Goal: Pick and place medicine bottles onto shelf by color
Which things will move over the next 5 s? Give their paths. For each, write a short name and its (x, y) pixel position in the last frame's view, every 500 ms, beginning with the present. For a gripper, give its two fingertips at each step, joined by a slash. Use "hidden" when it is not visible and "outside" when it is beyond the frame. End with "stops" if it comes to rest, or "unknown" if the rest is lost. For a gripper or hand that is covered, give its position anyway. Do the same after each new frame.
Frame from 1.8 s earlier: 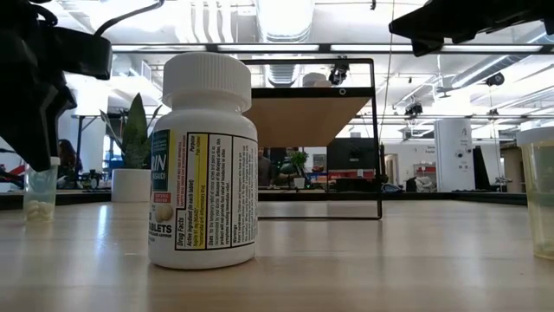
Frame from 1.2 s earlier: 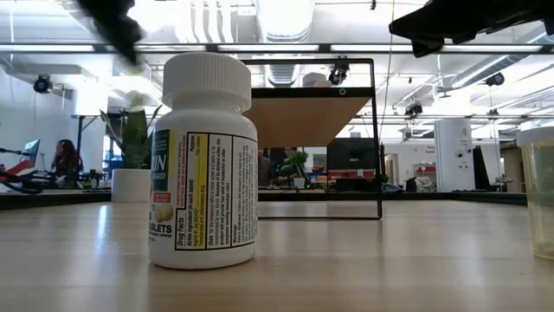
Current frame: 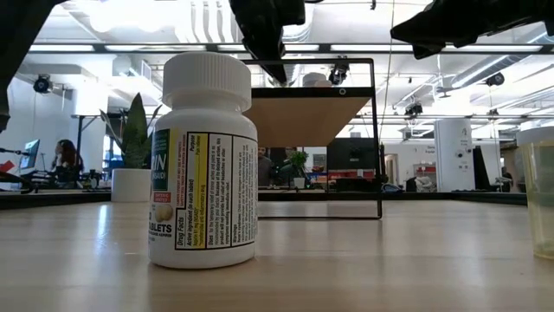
white aspirin bottle: (203, 160) (203, 160) (203, 160) (203, 160) (203, 160) (203, 160) (203, 160) (203, 160) (203, 160) (203, 160) (216, 160)
robot's left gripper: (281, 84)/(280, 82) (276, 86)/(274, 83) (276, 76)/(274, 70) (250, 18)/(243, 5) outside (184, 32)/(175, 8) (214, 59)/outside (226, 46)/outside (242, 45)/(167, 6) (236, 88)/(153, 70) (247, 98)/(184, 89)
robot's right gripper: (393, 33)/(393, 34) (393, 32)/(392, 33) (392, 32)/(392, 32) (392, 29)/(392, 30) (390, 22)/(390, 22) (401, 20)/(401, 21) (415, 20)/(414, 21) (421, 23)/(421, 23) stops

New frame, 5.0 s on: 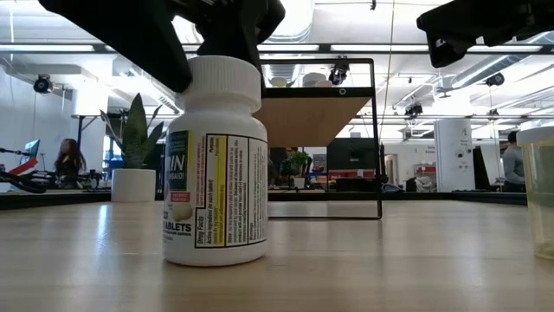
white aspirin bottle: (216, 160) (229, 156) (215, 26) (234, 24) (244, 69) (244, 86) stops
robot's left gripper: (247, 98)/(184, 89) (245, 90)/(205, 81) outside (234, 16)/(232, 6) (241, 65)/(241, 60) (243, 71)/(243, 68) (241, 72)/(241, 68) (245, 61)/(243, 53) (245, 30)/(243, 20) outside (206, 20)/(204, 16)
robot's right gripper: (421, 22)/(420, 22) (421, 22)/(420, 22) (421, 24)/(421, 25) (422, 25)/(421, 25) (422, 25)/(421, 25) (422, 25)/(421, 25) (422, 25)/(421, 25) (421, 24)/(421, 25) (422, 25)/(421, 25) (410, 29)/(409, 29) (434, 28)/(424, 42)

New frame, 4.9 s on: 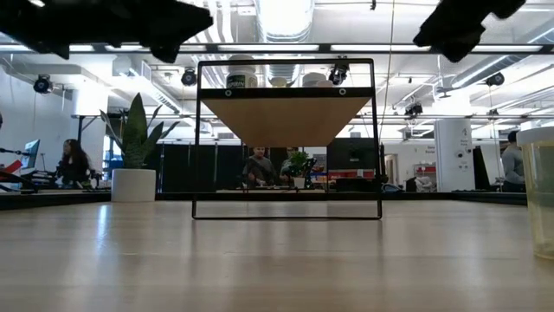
yellow vial with white cap: (549, 192) (549, 192) (549, 192) (549, 192) (544, 162) (452, 35) (333, 25) (329, 76) (322, 86) stops
robot's left gripper: (210, 19)/(208, 14) (199, 22)/(198, 20) (201, 27)/(200, 25) (203, 32)/(202, 30) (201, 24)/(199, 21) (198, 26)/(197, 23) (195, 36)/(194, 34) (195, 34)/(193, 32) (194, 34)/(193, 32) (195, 48)/(193, 46) (197, 45)/(196, 42)
robot's right gripper: (423, 35)/(419, 43) outside/(452, 46) outside/(522, 126) outside/(526, 156) outside/(530, 158) outside (327, 10)/(328, 19) (324, 64)/(328, 69) (323, 73)/(328, 78) (346, 38)/(344, 48) (343, 63)/(323, 72)

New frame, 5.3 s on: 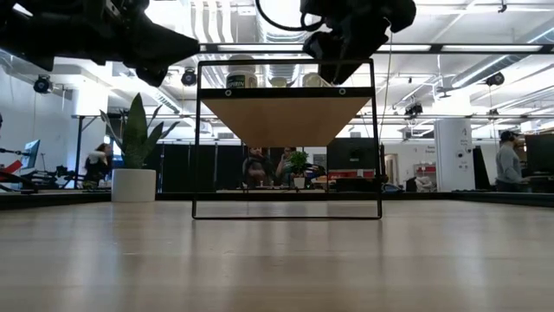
yellow vial with white cap: (320, 86) (318, 87) (318, 86) (414, 78) (511, 69) hidden hidden hidden hidden hidden hidden
robot's left gripper: (198, 46)/(196, 44) (197, 50)/(195, 48) (196, 50)/(195, 48) (197, 49)/(195, 47) (196, 52)/(195, 50) (196, 53)/(194, 51) (196, 53)/(194, 51) (195, 54)/(194, 52) (194, 58)/(193, 56) (194, 62)/(192, 60) (190, 65)/(189, 63)
robot's right gripper: (339, 82)/(322, 89) (334, 96)/(321, 100) (334, 96)/(326, 99) (381, 39)/(375, 49) (542, 30)/(532, 42) outside outside outside outside outside outside

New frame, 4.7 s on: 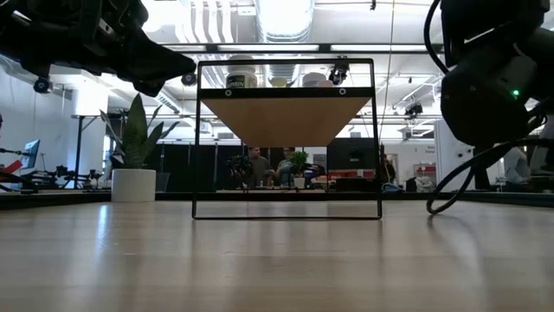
robot's left gripper: (193, 65)/(192, 63) (191, 64)/(189, 62) (191, 64)/(190, 62) (191, 64)/(189, 62) (185, 57)/(183, 55) (144, 10)/(138, 4) outside outside outside outside outside

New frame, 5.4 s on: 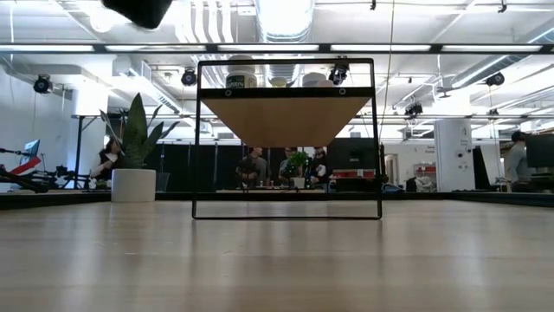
yellow vial with white cap: hidden hidden hidden hidden hidden hidden hidden (322, 37) (324, 47) (328, 64) (331, 74)
robot's left gripper: outside outside outside outside outside outside outside (175, 9)/outside stops
robot's right gripper: outside outside outside outside outside outside outside (322, 12)/(323, 14) (333, 48)/(332, 53) (333, 62)/(332, 66) (327, 61)/(326, 65)

